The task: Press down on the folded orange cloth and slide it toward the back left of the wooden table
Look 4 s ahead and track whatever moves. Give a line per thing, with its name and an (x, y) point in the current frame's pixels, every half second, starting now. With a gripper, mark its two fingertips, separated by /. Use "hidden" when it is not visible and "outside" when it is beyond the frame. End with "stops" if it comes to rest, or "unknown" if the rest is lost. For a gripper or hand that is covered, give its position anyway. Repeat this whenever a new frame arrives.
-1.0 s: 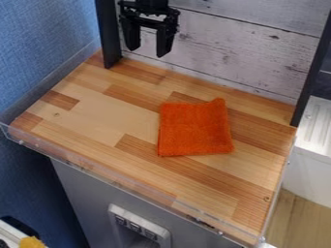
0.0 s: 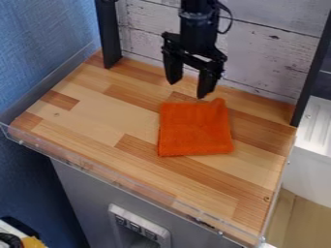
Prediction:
folded orange cloth: (195, 128) (195, 128) (195, 128) (195, 128) (195, 128) (195, 129) (194, 130) (191, 126) (178, 119)
black robot gripper: (174, 83)/(202, 97) (189, 86)/(216, 102) (199, 94)/(222, 107) (203, 113)/(209, 116) (197, 127)/(202, 129) (192, 136)/(197, 138) (188, 143)/(194, 145) (186, 139)/(191, 140) (175, 130)/(180, 132)

